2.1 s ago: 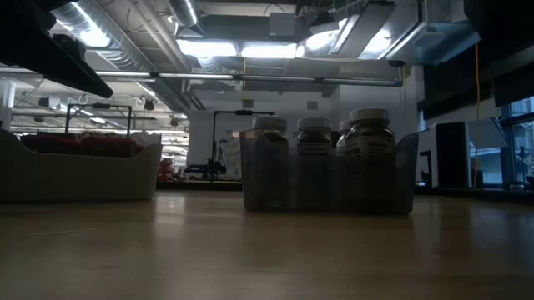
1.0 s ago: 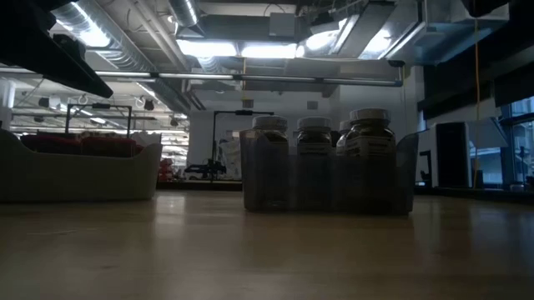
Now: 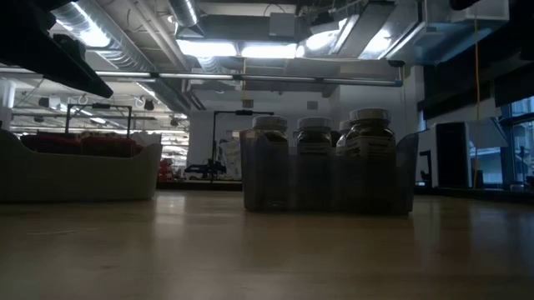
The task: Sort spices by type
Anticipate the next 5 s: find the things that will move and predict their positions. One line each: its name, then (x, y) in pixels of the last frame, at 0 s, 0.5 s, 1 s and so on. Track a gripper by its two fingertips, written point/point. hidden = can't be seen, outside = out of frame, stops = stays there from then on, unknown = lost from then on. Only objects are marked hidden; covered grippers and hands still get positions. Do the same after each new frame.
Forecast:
glass spice jar with brown lid and nutrition label: hidden hidden hidden (264, 117) (254, 140) (279, 140) (279, 140) (279, 140) (279, 140) (199, 88) (67, 2)
robot's left gripper: (113, 93)/(95, 85) (113, 93)/(95, 85) (113, 93)/(95, 85) (113, 92)/(95, 85) (113, 92)/(95, 85) (121, 81)/(96, 61) (185, 41)/outside (275, 59)/(257, 4) (296, 103)/(287, 66) (301, 89)/(295, 62) outside
robot's right gripper: outside (490, 45)/(482, 98) (309, 17)/(325, 76) (235, 56)/(267, 98) (211, 73)/(253, 116) (282, 1)/(304, 54) outside (375, 19)/(403, 33) (384, 44)/(412, 54) (380, 38)/(408, 50) (379, 38)/(407, 49)

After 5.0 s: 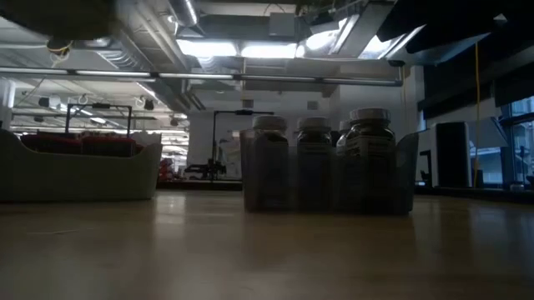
robot's left gripper: outside outside outside outside outside outside outside (161, 21)/(161, 21) (153, 10)/(153, 9) (154, 27)/(154, 27) (160, 36)/(160, 36)
robot's right gripper: (379, 38)/(407, 49) (368, 43)/(397, 53) (354, 49)/(384, 59) (353, 49)/(384, 58) (353, 49)/(383, 58) (354, 58)/(386, 70) (326, 106)/(342, 103) (318, 86)/(318, 86) (335, 74)/(335, 74) (377, 80)/(376, 80) (406, 89)/(405, 90)

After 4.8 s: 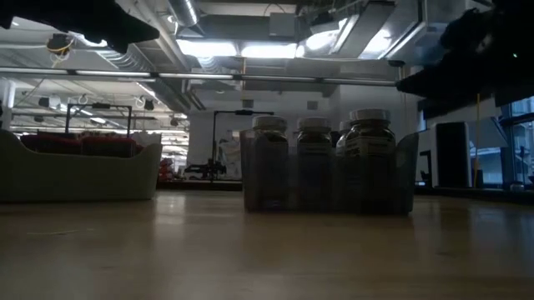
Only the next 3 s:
robot's left gripper: (158, 35)/(158, 35) (163, 41)/(163, 41) (146, 59)/(146, 59) (141, 74)/(141, 74) stops
robot's right gripper: (395, 89)/(395, 89) (419, 93)/(419, 93) (423, 83)/(422, 84) stops

